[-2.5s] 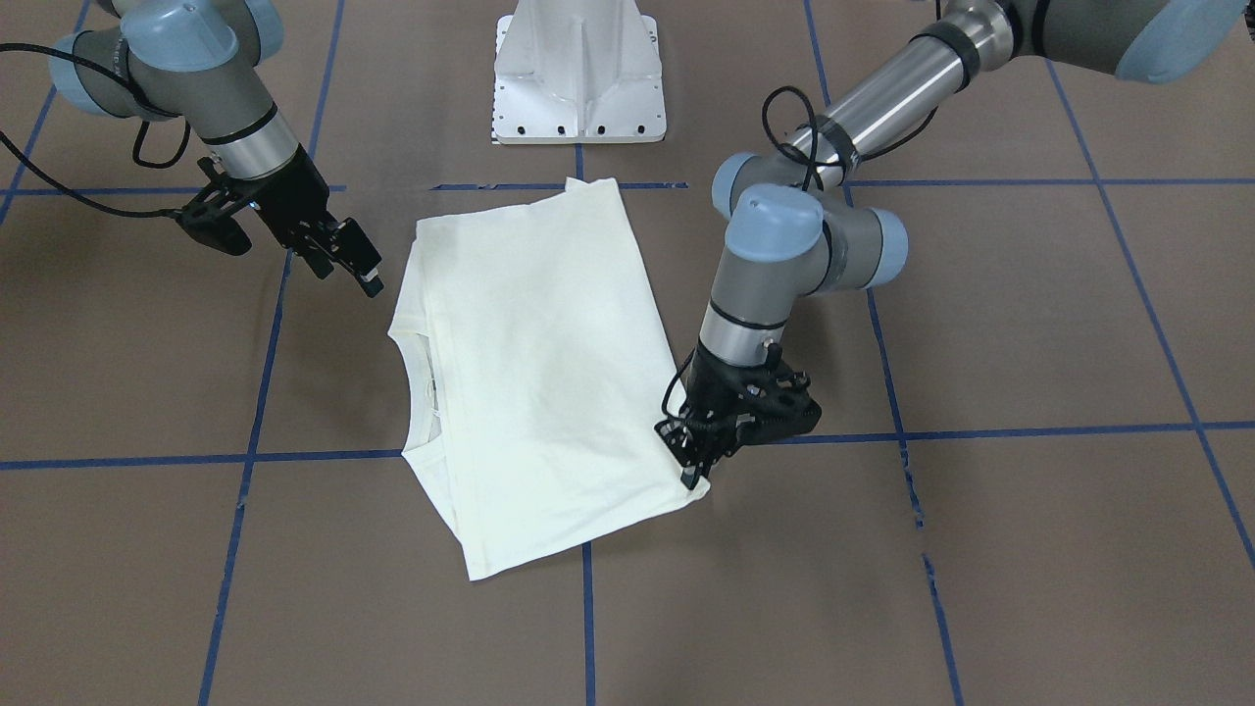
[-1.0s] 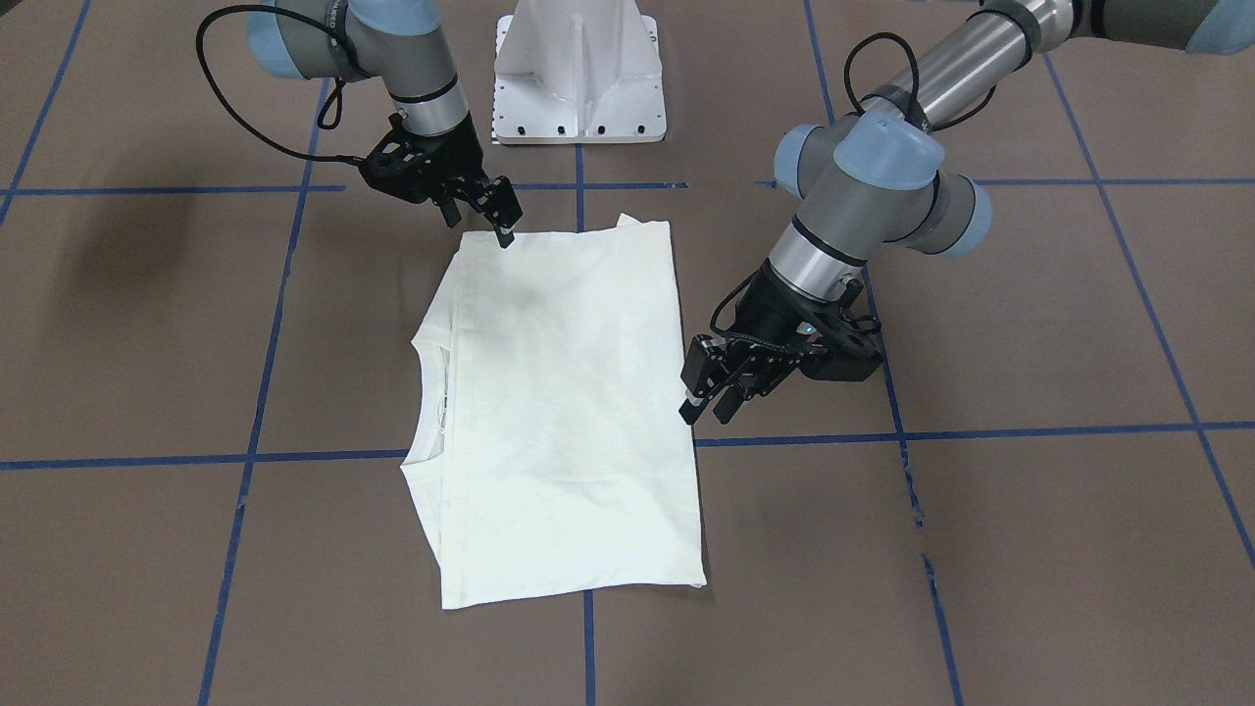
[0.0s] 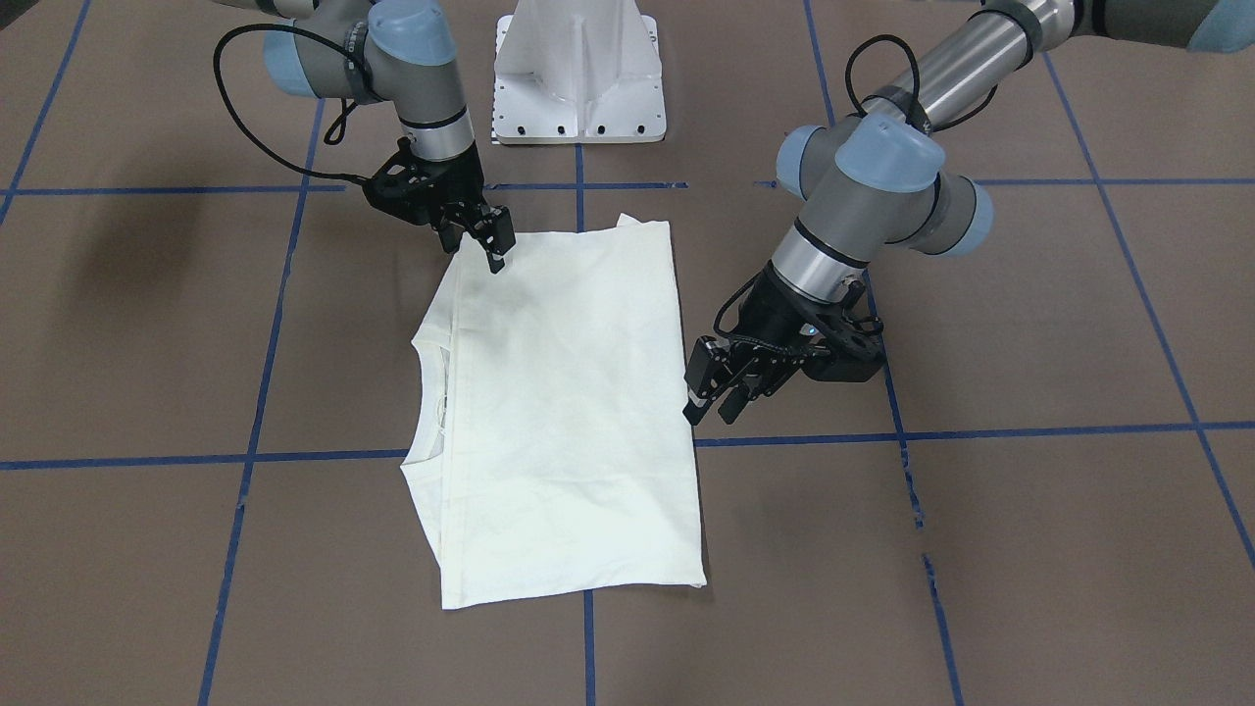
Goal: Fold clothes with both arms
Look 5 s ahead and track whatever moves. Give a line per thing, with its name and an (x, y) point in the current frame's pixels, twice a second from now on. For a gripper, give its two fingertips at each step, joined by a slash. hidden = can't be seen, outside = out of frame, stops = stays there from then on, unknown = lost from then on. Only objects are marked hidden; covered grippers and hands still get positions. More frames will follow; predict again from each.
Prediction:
white T-shirt: (559, 410) (559, 409) (559, 408) (557, 405) (554, 399) (553, 395) (552, 389) (550, 365) (548, 350) (547, 341) (545, 356)
robot's left gripper: (722, 420)/(689, 420) (721, 420)/(688, 421) (721, 420)/(689, 421) (704, 386)/(674, 388) (666, 249)/(636, 255) (677, 228)/(647, 237) (667, 225)/(647, 231) (646, 201)/(645, 201) (630, 122)/(628, 122) (644, 184)/(642, 184) (650, 268)/(648, 268)
robot's right gripper: (497, 272)/(454, 254) (484, 275)/(453, 261) (469, 269)/(466, 268) (468, 253)/(465, 252) (464, 242)/(462, 241) (464, 241)/(462, 240) (465, 241)/(462, 240) (467, 230)/(464, 229) (465, 164)/(462, 163) (458, 207)/(456, 207) (447, 298)/(445, 297)

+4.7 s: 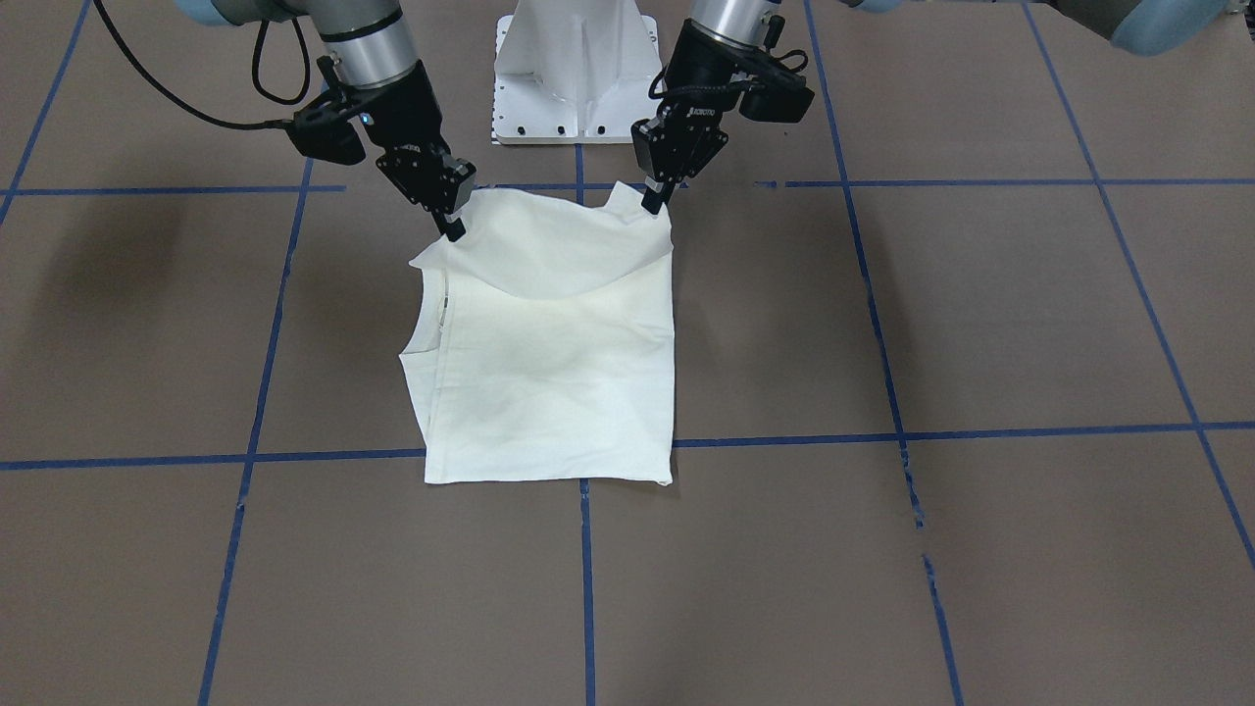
white T-shirt: (547, 337) (544, 366) (540, 392) (534, 416) (531, 429) stops
robot's left gripper: (652, 216)/(651, 217) (649, 300)/(647, 300) (655, 381)/(653, 381) (670, 461)/(659, 463) (675, 440)/(642, 441) (688, 420)/(656, 420) (694, 420)/(662, 420) stops
robot's right gripper: (457, 244)/(454, 243) (446, 322)/(444, 321) (460, 402)/(457, 400) (440, 470)/(433, 467) (439, 491)/(387, 469) (475, 464)/(413, 440) (483, 473)/(419, 460) (482, 468)/(418, 471) (479, 461)/(430, 470) (455, 468)/(440, 472) (434, 511)/(432, 512)

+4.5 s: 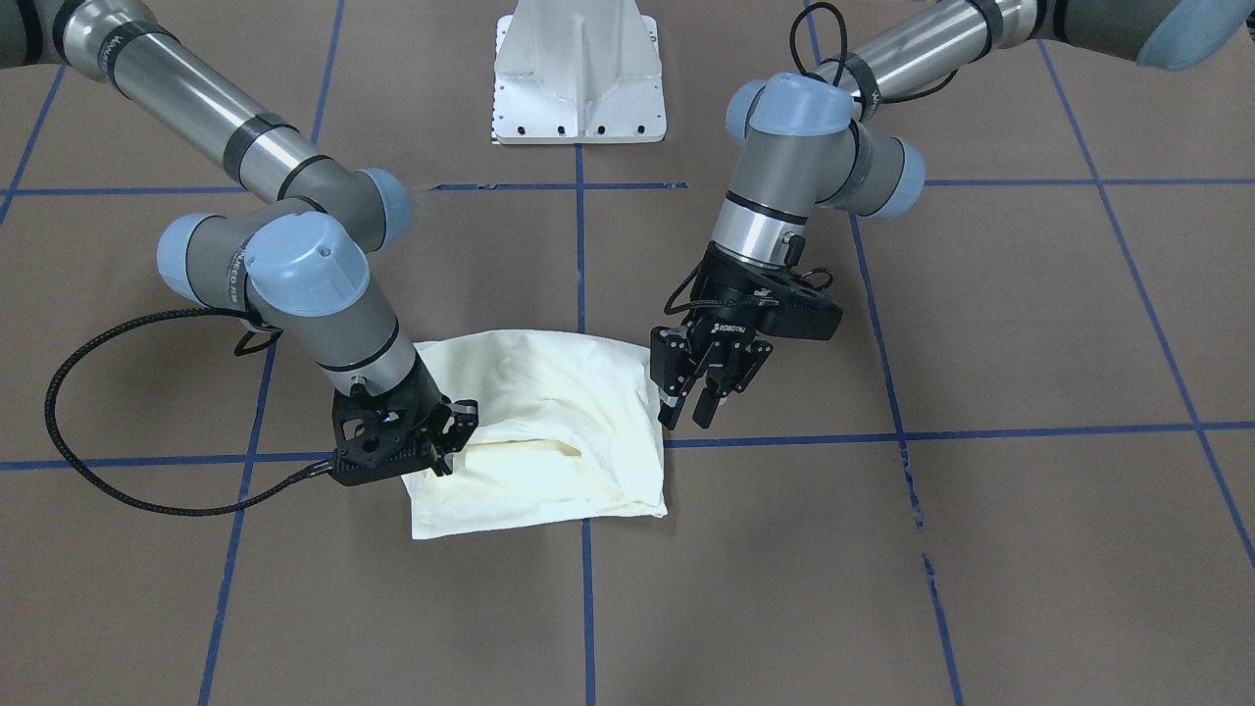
white T-shirt: (531, 429) (527, 437) (523, 443) (521, 446) (520, 449) (518, 451) stops
robot's right gripper: (453, 469)/(441, 472) (434, 517)/(432, 518) (435, 556)/(433, 556) (435, 562)/(409, 567) (463, 499)/(381, 520) (416, 472)/(348, 458) (404, 505)/(367, 466) (420, 507)/(395, 479) (427, 496)/(410, 477) (423, 491)/(422, 490) (413, 535)/(412, 535)

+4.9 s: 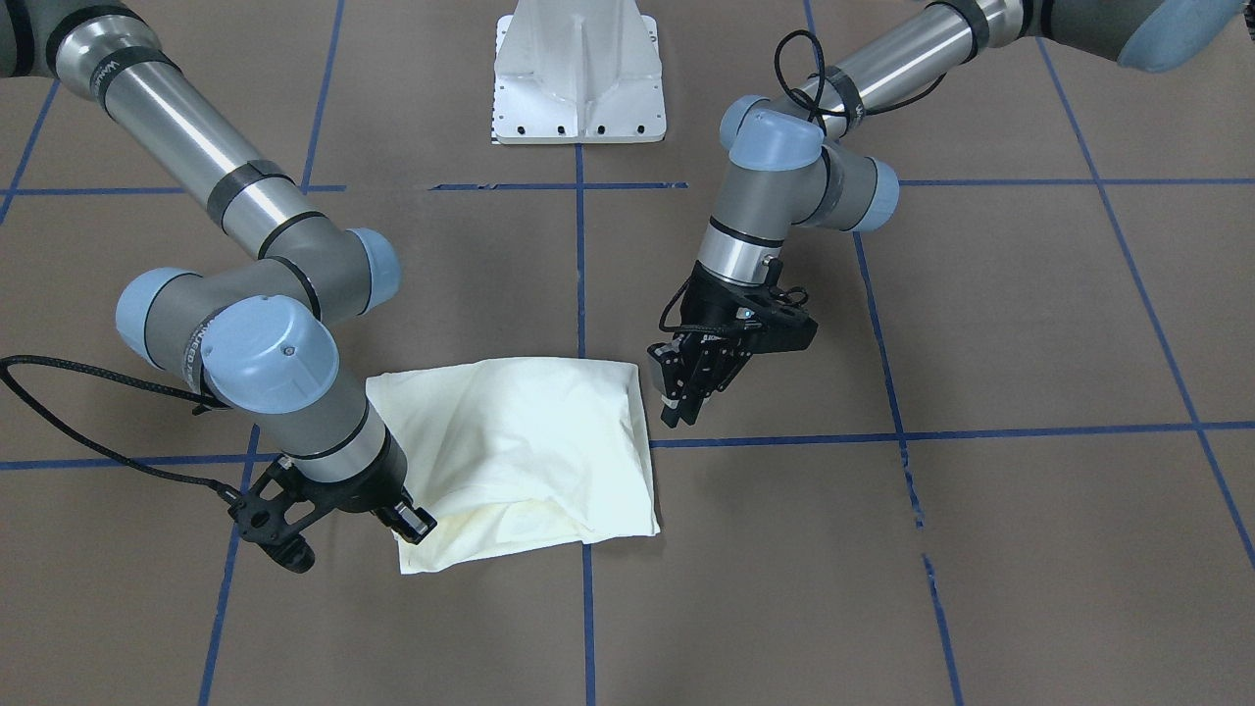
robot's left gripper: (688, 422)/(664, 425) (660, 421)/(660, 421) (622, 400)/(621, 400) (594, 367)/(594, 367) (578, 341)/(578, 341) (567, 312)/(567, 312) (567, 286)/(566, 286) (576, 304)/(565, 299) (584, 338)/(574, 334) (558, 379)/(557, 379) (591, 391)/(590, 391)
robot's right gripper: (414, 533)/(413, 533) (410, 545)/(409, 545) (412, 548)/(412, 547) (414, 549)/(413, 549) (413, 549)/(413, 549) (415, 554)/(415, 553) (405, 567)/(402, 565) (391, 608)/(348, 563) (392, 562)/(341, 515) (380, 524)/(328, 483) (371, 520)/(318, 480)

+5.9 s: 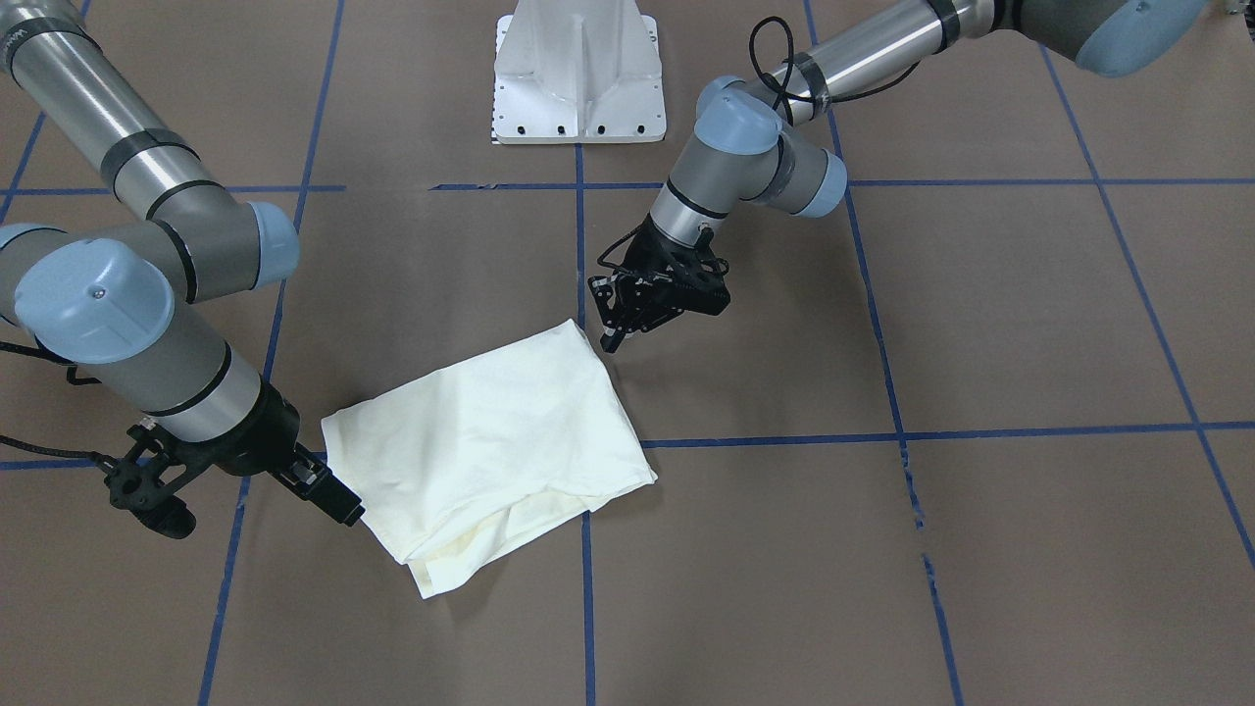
robot's left gripper: (606, 350)/(605, 350) (679, 304)/(678, 304) (916, 326)/(915, 326) (1230, 333)/(1229, 333) outside outside outside outside outside outside/(1253, 227) outside
robot's right gripper: (355, 517)/(304, 477) (276, 469)/(222, 438) (34, 414)/outside outside outside outside outside outside outside outside outside

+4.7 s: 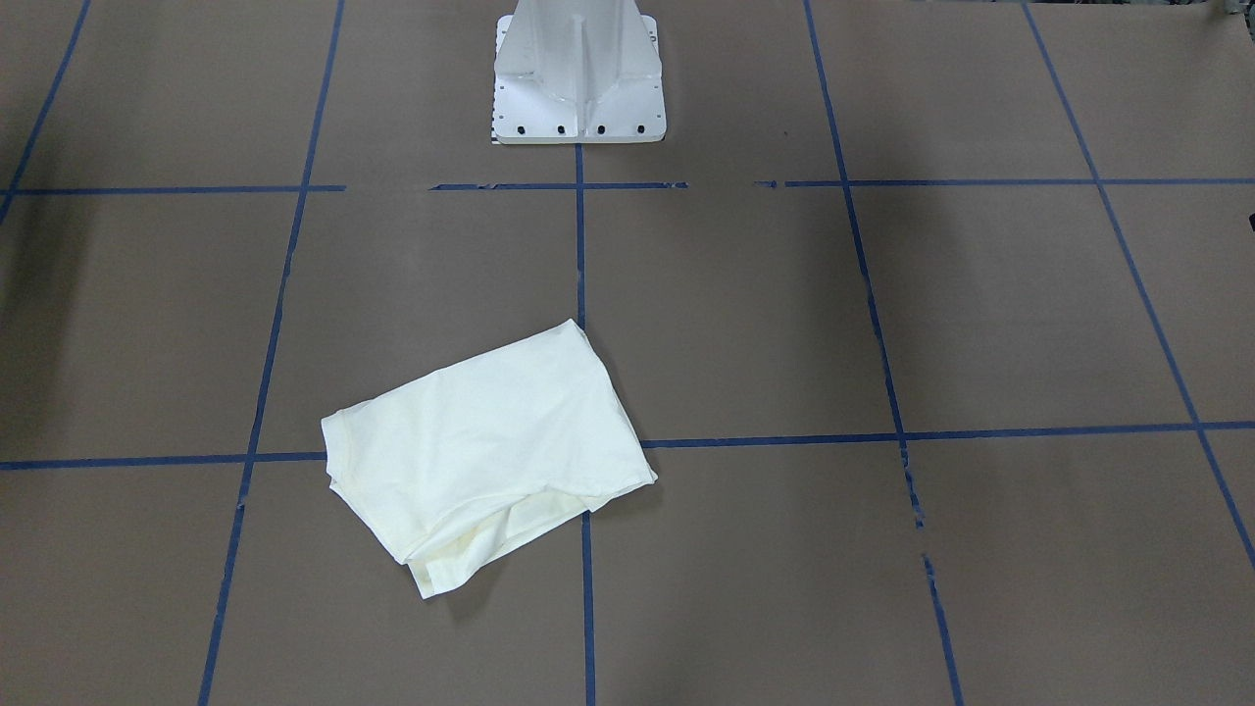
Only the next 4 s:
robot's left gripper: outside/(1253, 228) outside outside outside outside outside outside stops

